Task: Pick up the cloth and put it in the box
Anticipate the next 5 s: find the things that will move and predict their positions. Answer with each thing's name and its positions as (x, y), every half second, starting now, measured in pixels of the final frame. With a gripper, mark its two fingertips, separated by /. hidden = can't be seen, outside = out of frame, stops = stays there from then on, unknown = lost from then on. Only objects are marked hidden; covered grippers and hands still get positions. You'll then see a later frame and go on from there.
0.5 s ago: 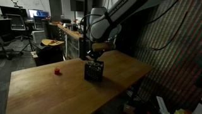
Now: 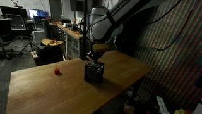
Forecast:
grey cloth: (94, 68) (94, 68) (94, 69) (94, 69) (94, 71) (94, 72) (94, 72) stops
gripper: (96, 62)/(95, 62) (94, 63)/(94, 63) (93, 62)/(93, 62) (94, 65)/(94, 65) (94, 68)/(94, 68) (95, 71)/(95, 71) (96, 73)/(95, 73) (95, 69)/(94, 69) (95, 62)/(93, 62) (93, 62)/(92, 62) (95, 58)/(90, 59)

